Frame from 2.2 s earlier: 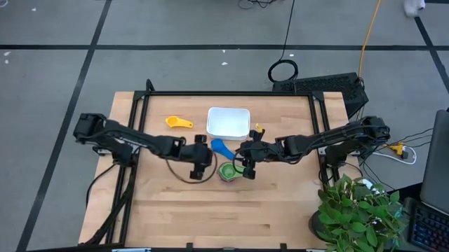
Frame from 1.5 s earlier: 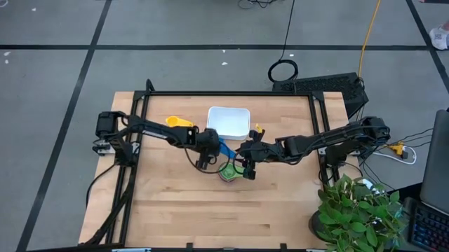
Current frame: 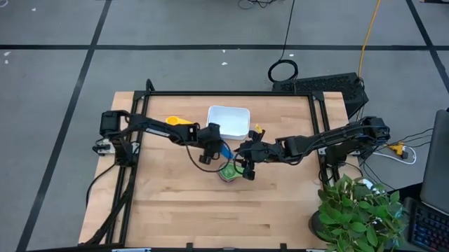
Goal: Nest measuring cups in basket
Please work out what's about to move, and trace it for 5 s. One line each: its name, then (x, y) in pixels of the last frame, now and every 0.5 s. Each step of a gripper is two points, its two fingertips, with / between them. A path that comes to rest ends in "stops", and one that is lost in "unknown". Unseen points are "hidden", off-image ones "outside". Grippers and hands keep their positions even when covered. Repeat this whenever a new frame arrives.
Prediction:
blue measuring cup: (222, 148) (216, 159) (213, 161) (213, 161) (212, 157) (210, 153) (214, 154) (218, 151) (219, 148) stops
robot's left gripper: (220, 143)/(217, 152) (213, 154)/(211, 163) (208, 150)/(205, 164) (208, 152)/(206, 167) (207, 153)/(206, 164) (204, 146)/(206, 157) (206, 154)/(206, 163) (211, 150)/(211, 156) (213, 150)/(213, 155) stops
robot's right gripper: (233, 159)/(234, 151) (233, 159)/(234, 151) (232, 159)/(234, 151) (232, 160)/(234, 152) (232, 161)/(234, 153) (231, 163)/(231, 155) (231, 156)/(230, 150) (233, 150)/(231, 147) (231, 145)/(230, 142) stops

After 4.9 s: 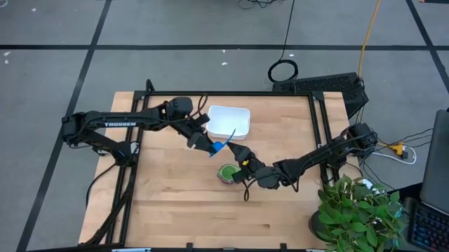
blue measuring cup: (220, 146) (219, 143) (219, 143) (218, 144) (217, 146) (217, 147) (214, 152) (208, 158) (202, 162) (194, 164) (187, 167)
robot's left gripper: (216, 150)/(215, 153) (216, 145)/(215, 148) (215, 147)/(214, 149) (215, 149)/(214, 151) (215, 149)/(214, 152) (216, 148)/(214, 152) (215, 144)/(213, 147) (214, 141)/(211, 145) (210, 145)/(208, 149) (193, 151)/(193, 155) (182, 150)/(183, 159)
robot's right gripper: (231, 146)/(228, 142) (232, 146)/(229, 142) (231, 138)/(229, 133) (230, 131)/(228, 125) (229, 131)/(229, 128) (229, 133)/(229, 130) (229, 135)/(229, 133) (229, 135)/(229, 135) (229, 135)/(229, 135) (230, 130)/(230, 130) (230, 131)/(230, 131)

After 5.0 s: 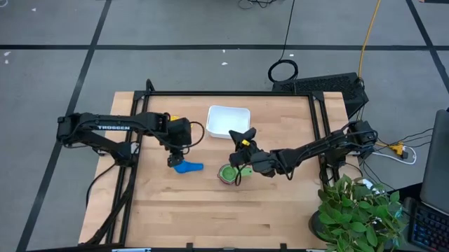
blue measuring cup: (187, 167) (187, 167) (188, 168) (188, 176) (188, 183) (190, 185) (191, 179) (194, 169) (196, 166) (195, 171) (196, 172)
robot's left gripper: (182, 150)/(183, 159) (177, 156)/(178, 166) (181, 158)/(181, 169) (184, 164)/(182, 180) (186, 173)/(183, 191) (185, 177)/(183, 190) (184, 176)/(183, 188) (189, 163)/(190, 173) (192, 166)/(192, 173) (192, 170)/(190, 176) (193, 171)/(190, 177)
robot's right gripper: (230, 131)/(230, 131) (229, 142)/(229, 142) (224, 150)/(224, 150) (224, 150)/(224, 150) (224, 148)/(224, 148) (223, 148)/(223, 148) (222, 148)/(222, 148) (218, 159)/(218, 154) (216, 169)/(217, 158) (213, 174)/(211, 162) (212, 170)/(210, 158)

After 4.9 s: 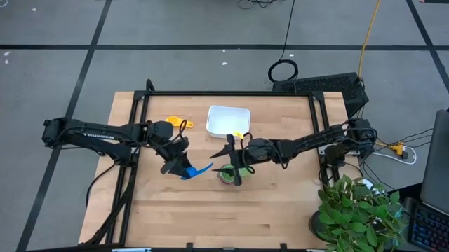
blue measuring cup: (195, 172) (200, 172) (201, 172) (201, 173) (201, 174) (215, 165) (228, 157) (238, 162) (235, 171) stops
robot's left gripper: (193, 171)/(190, 177) (197, 171)/(194, 177) (199, 172)/(196, 178) (199, 172)/(196, 178) (199, 172)/(195, 179) (195, 156)/(189, 167) (188, 150)/(186, 159) (189, 148)/(188, 155) stops
robot's right gripper: (212, 170)/(210, 158) (212, 169)/(210, 160) (213, 170)/(213, 169) (214, 170)/(212, 161) (214, 170)/(214, 169) (216, 172)/(216, 172) (233, 161)/(233, 161) (248, 164)/(248, 164) (245, 174)/(245, 174) (243, 175)/(243, 175) (244, 180)/(245, 178)

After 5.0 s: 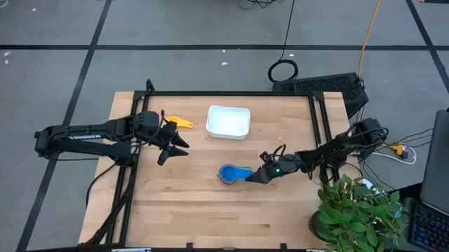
yellow measuring cup: (178, 122) (178, 122) (178, 122) (178, 122) (178, 122) (178, 123) (178, 124) (178, 124) (190, 140) (203, 155) (217, 162)
robot's left gripper: (190, 148)/(188, 154) (190, 148)/(188, 154) (189, 148)/(188, 155) (189, 141)/(190, 147) (176, 128)/(179, 135) (175, 116)/(176, 127) (170, 121)/(170, 130) (171, 126)/(171, 127) (183, 146)/(183, 146) (199, 166)/(199, 167) (209, 168)/(209, 169)
robot's right gripper: (244, 180)/(245, 178) (245, 180)/(247, 179) (249, 184)/(251, 183) (248, 179)/(246, 176) (246, 160)/(243, 157) (246, 157)/(243, 154) (246, 159)/(243, 155) (246, 159)/(243, 156) (240, 159)/(240, 154) (236, 154)/(238, 146) (237, 149)/(239, 140)

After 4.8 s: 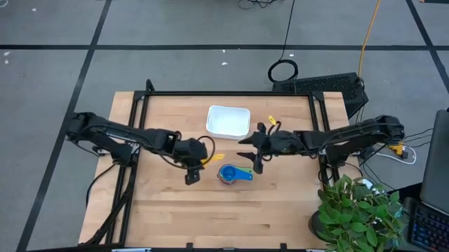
yellow measuring cup: (210, 160) (227, 165) (237, 168) (237, 169) (237, 173) (237, 176) (237, 176) (237, 175) (236, 173) (236, 171) (236, 169)
robot's left gripper: (203, 167)/(203, 168) (220, 171)/(220, 172) (230, 174)/(230, 174) (228, 174)/(228, 176) (229, 175)/(229, 178) (229, 177)/(230, 187) (214, 164)/(214, 170) (198, 155)/(197, 157) stops
robot's right gripper: (237, 153)/(239, 143) (240, 146)/(243, 136) (247, 141)/(250, 132) (248, 143)/(251, 134) (248, 143)/(251, 134) (248, 143)/(251, 134) (245, 166)/(246, 155) (239, 195)/(237, 185) (248, 189)/(248, 188) (250, 171)/(250, 171) (249, 169)/(249, 169)

